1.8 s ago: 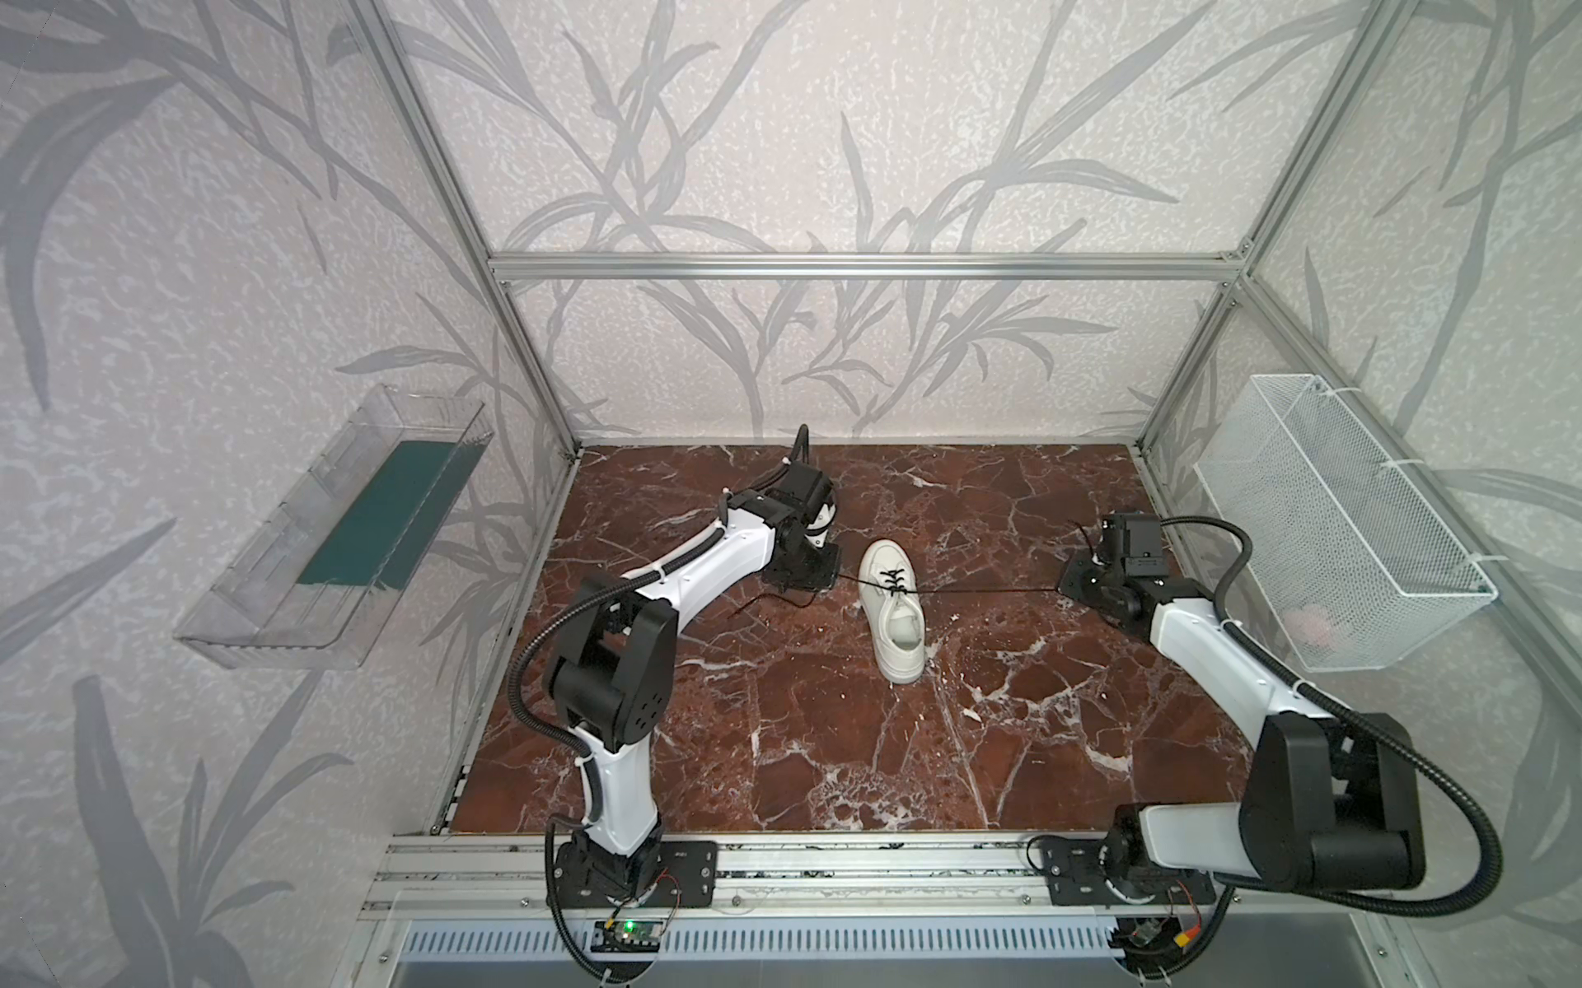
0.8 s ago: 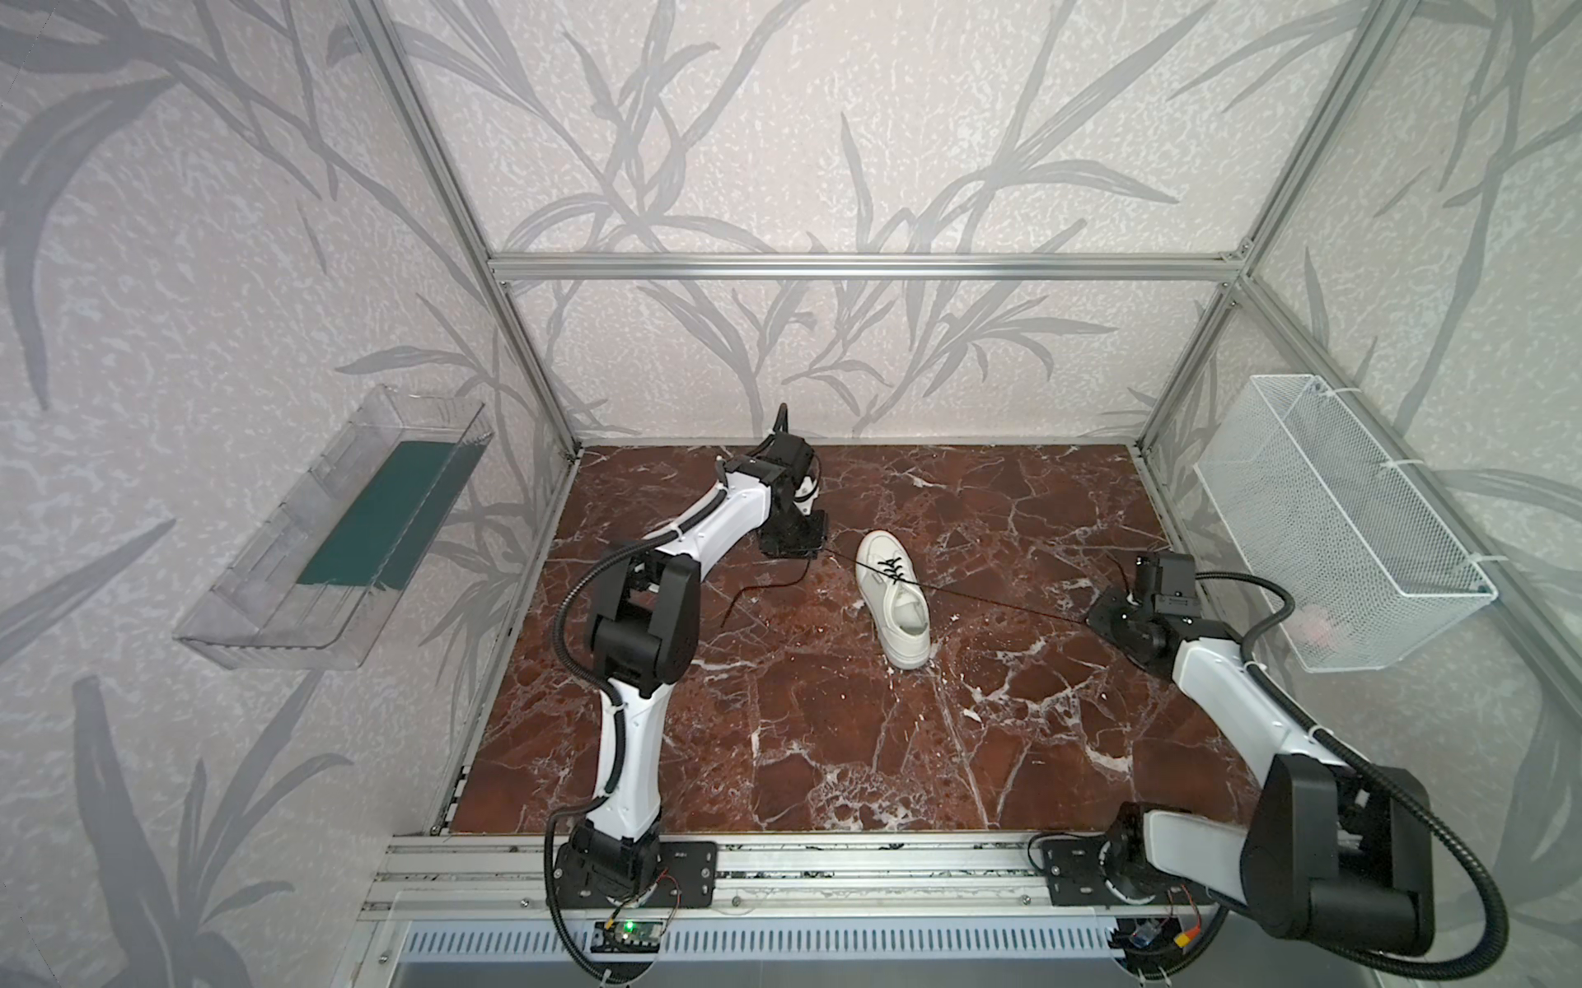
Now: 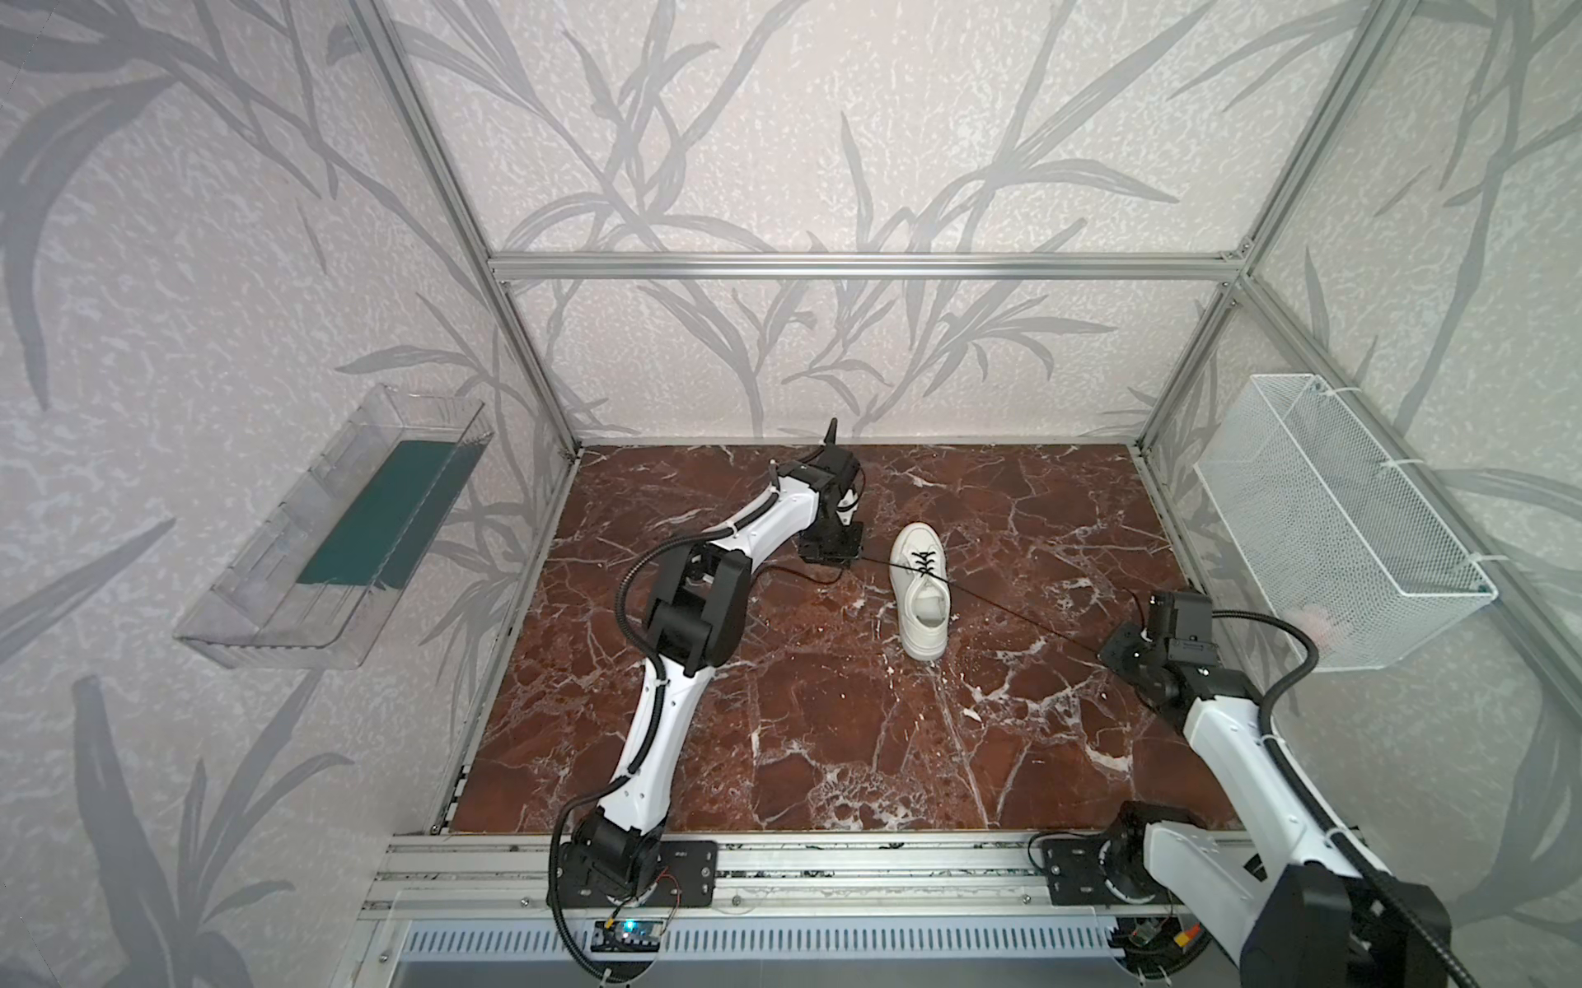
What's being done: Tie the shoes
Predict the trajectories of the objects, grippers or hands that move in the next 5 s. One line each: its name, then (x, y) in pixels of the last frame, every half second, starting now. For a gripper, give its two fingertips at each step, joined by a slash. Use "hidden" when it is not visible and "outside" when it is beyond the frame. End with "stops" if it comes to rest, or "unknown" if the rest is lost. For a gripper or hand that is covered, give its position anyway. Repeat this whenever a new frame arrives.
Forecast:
black shoelace: (922, 571) (922, 573) (922, 575) (922, 576) (919, 574) (909, 571) (883, 573) (876, 573) (875, 573) (882, 571) (894, 568)
left gripper: (838, 558)/(843, 553) (828, 571)/(833, 566) (830, 591)/(835, 586) (826, 603)/(831, 598) (805, 603)/(810, 597) (773, 603)/(778, 593) (733, 607)/(736, 589) (722, 614)/(725, 594) (733, 615)/(734, 595) (783, 603)/(784, 586) (854, 585)/(856, 572)
right gripper: (1105, 659)/(1107, 655) (1105, 652)/(1107, 647) (1102, 629)/(1104, 624) (1094, 601)/(1097, 596) (1052, 562)/(1054, 557) (966, 516)/(969, 511) (888, 518)/(890, 513) (857, 529)/(859, 524) (842, 533)/(843, 520) (884, 524)/(885, 508) (952, 519)/(956, 504)

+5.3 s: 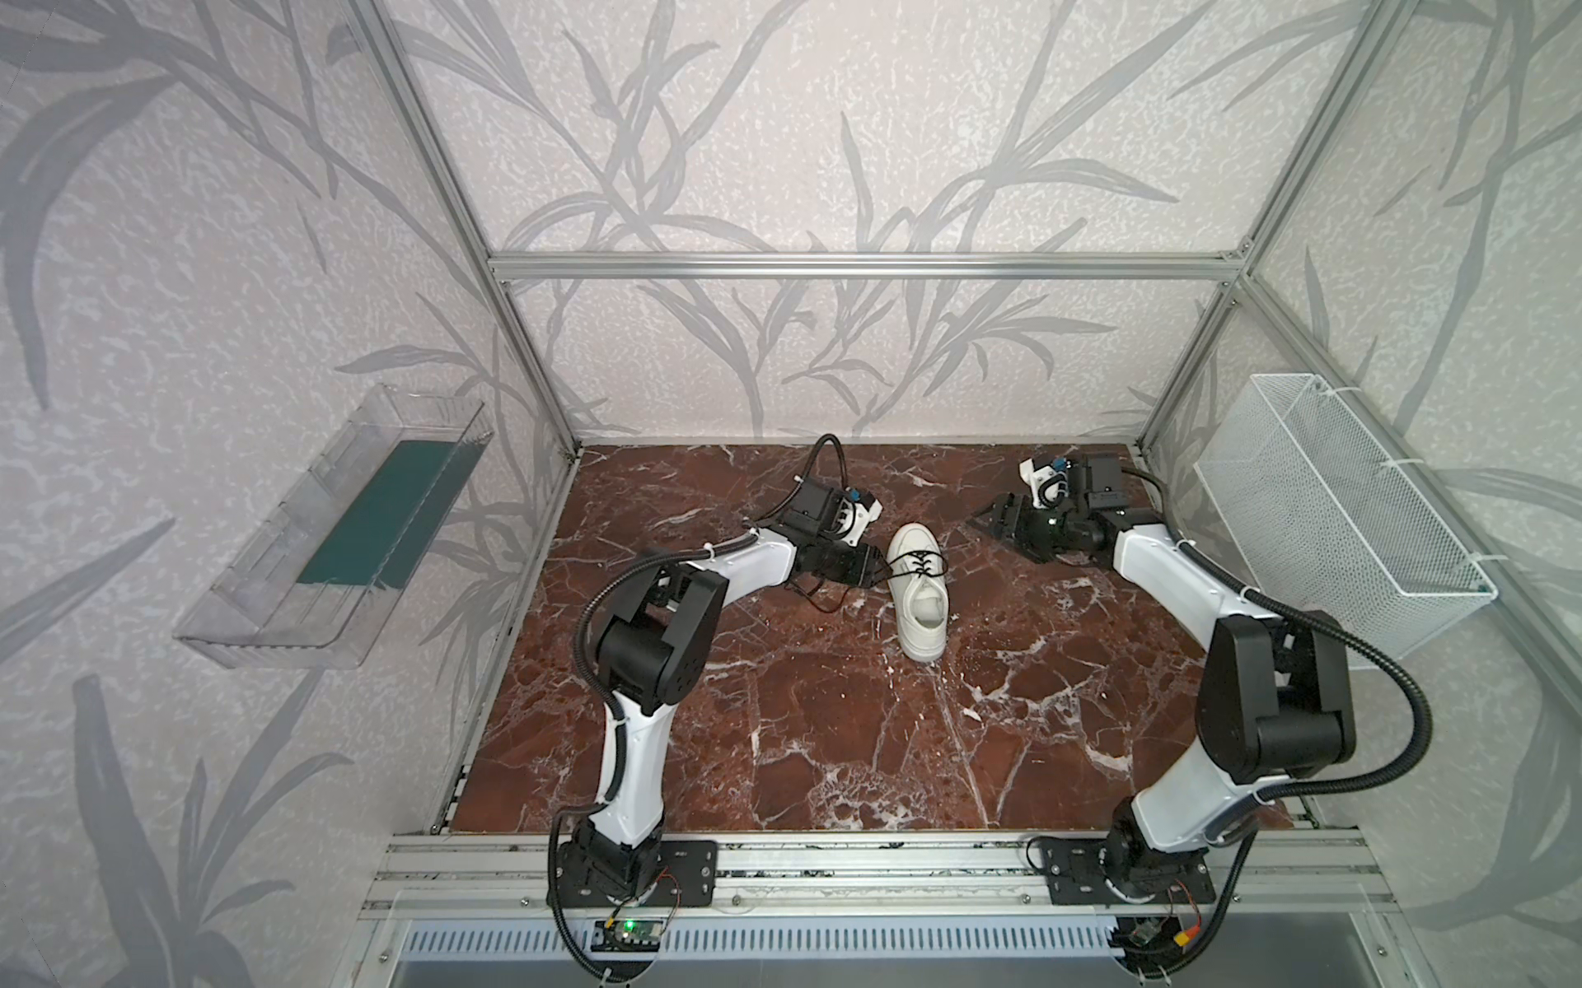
left gripper: (885, 578)/(887, 566) (889, 587)/(891, 577) (882, 593)/(885, 586) (876, 598)/(879, 593) (885, 570)/(887, 565) (907, 545)/(910, 540) (922, 533)/(924, 528) (930, 531)/(933, 526) stops
right gripper: (972, 526)/(976, 511) (967, 529)/(972, 515) (957, 533)/(961, 518) (949, 536)/(952, 521) (949, 534)/(952, 519) (947, 545)/(950, 531) (951, 551)/(953, 538) (955, 552)/(957, 540) (953, 547)/(956, 535) (945, 538)/(947, 528) (937, 537)/(939, 524)

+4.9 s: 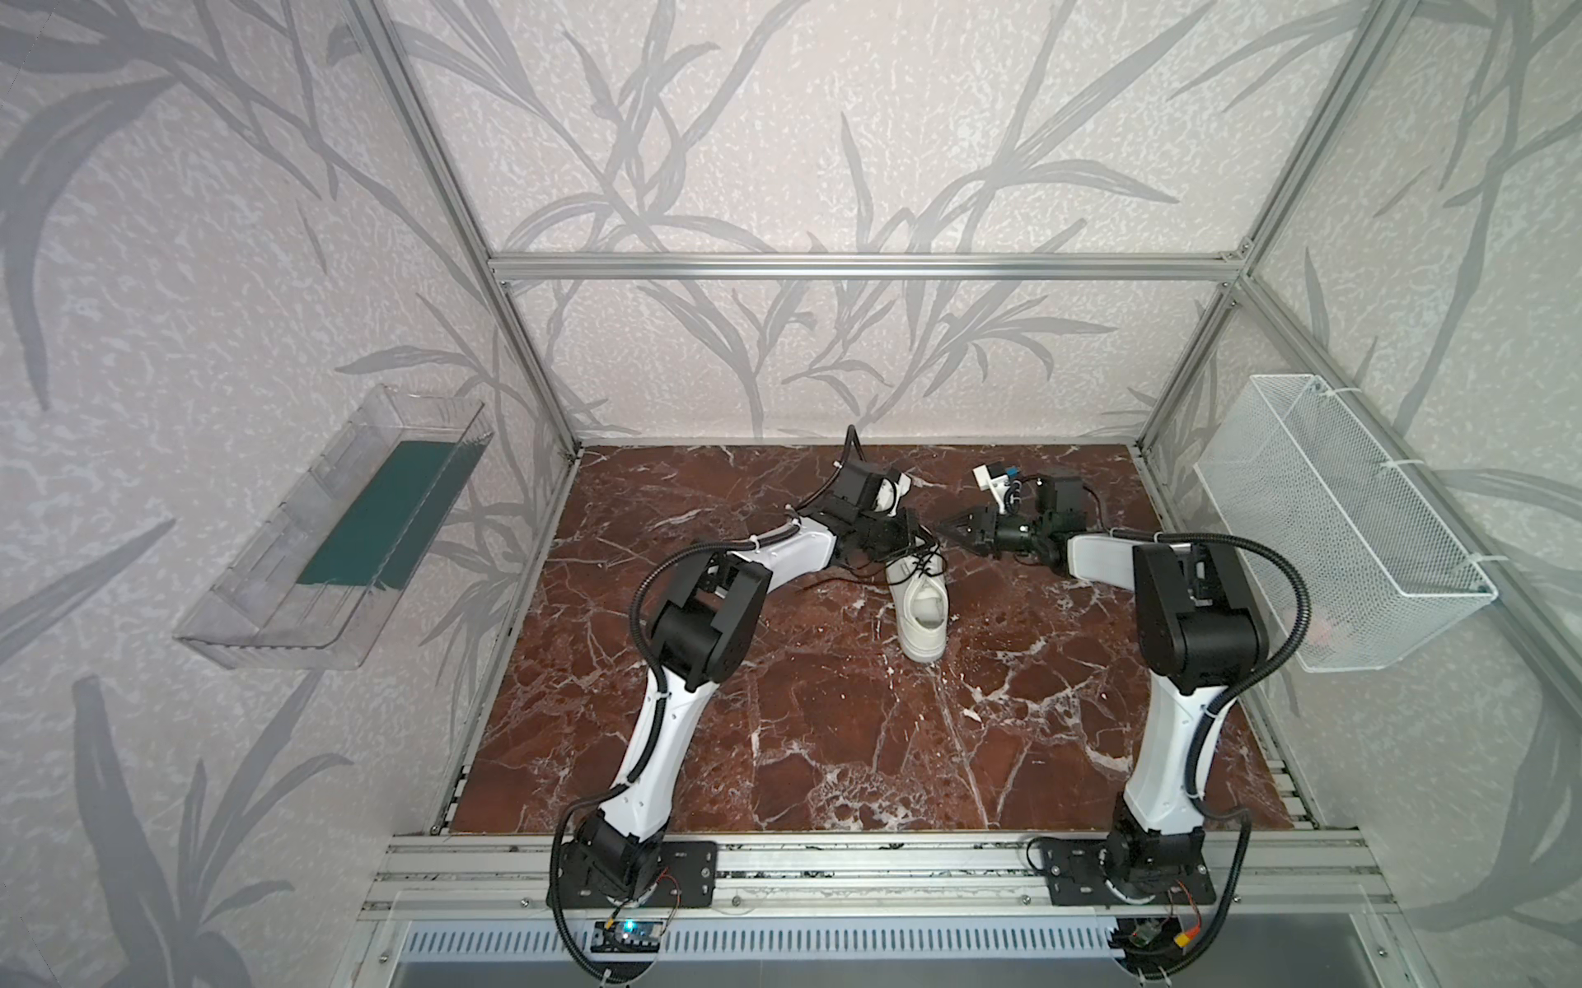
left gripper: (932, 541)/(934, 536) (931, 541)/(933, 536) (930, 541)/(932, 536) (929, 541)/(932, 535) (927, 541)/(931, 531) (919, 538)/(923, 525) (892, 538)/(900, 523) (871, 563)/(886, 550) (883, 577)/(897, 566) stops

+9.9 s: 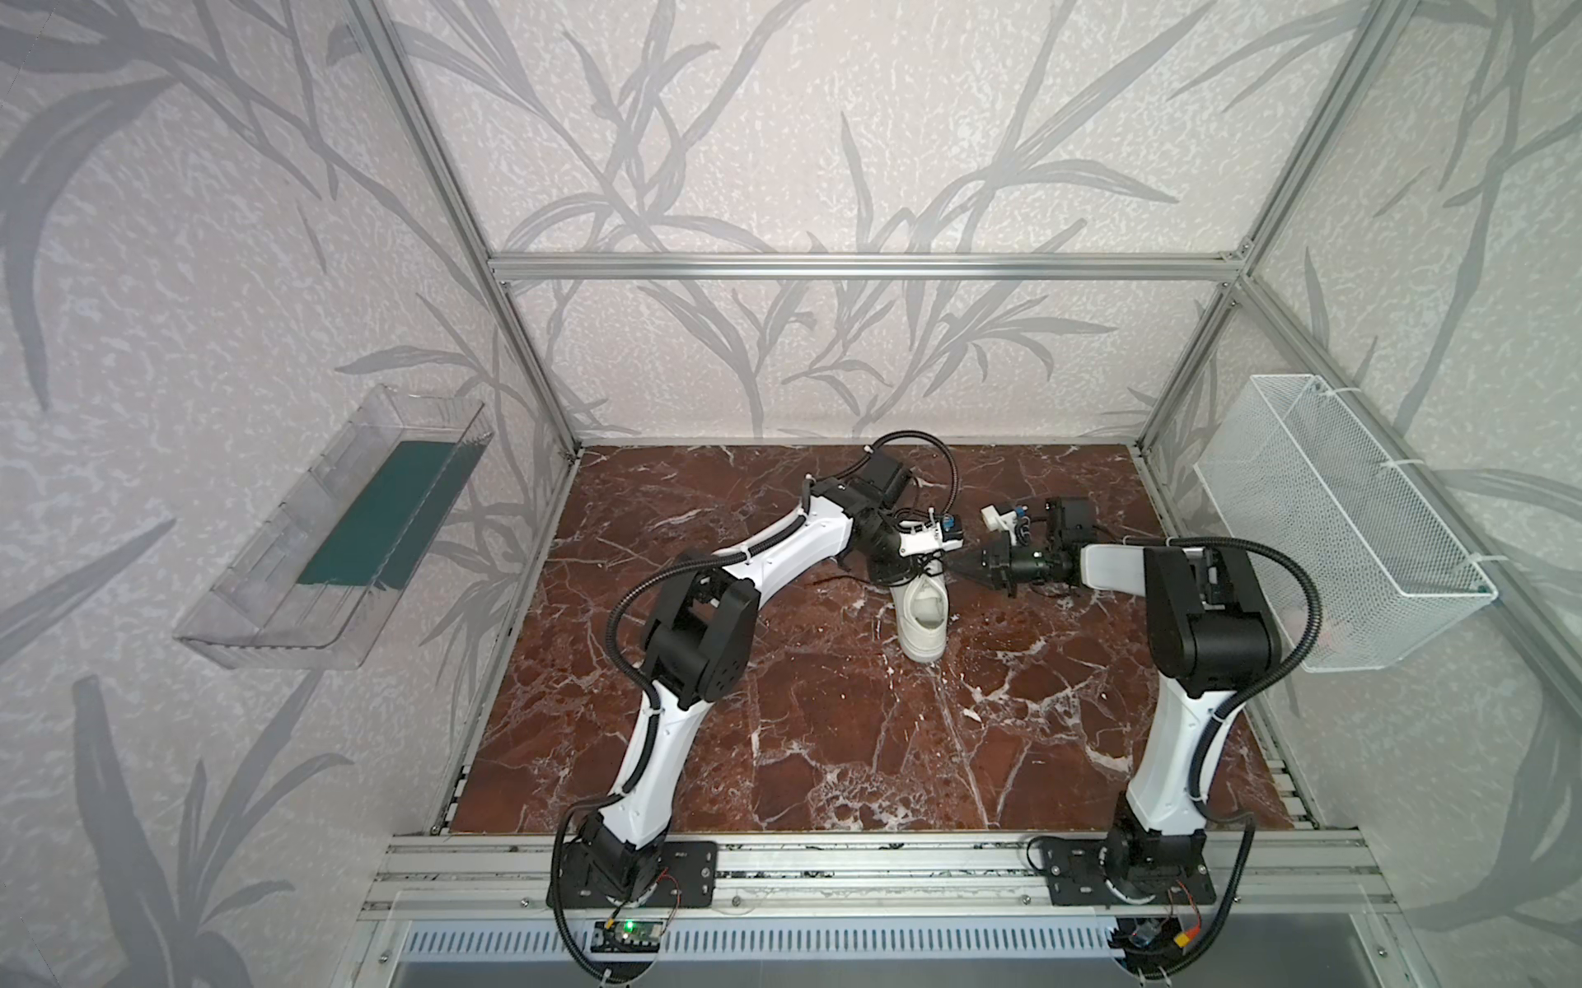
left gripper: (892, 583)/(897, 580) (892, 583)/(897, 580) (895, 578)/(900, 576) (895, 578)/(900, 576) (895, 578)/(900, 576) (895, 578)/(900, 576) (895, 580)/(900, 578) (895, 578)/(901, 574) (898, 564)/(906, 556) (903, 553)/(913, 540) (916, 554)/(928, 539)

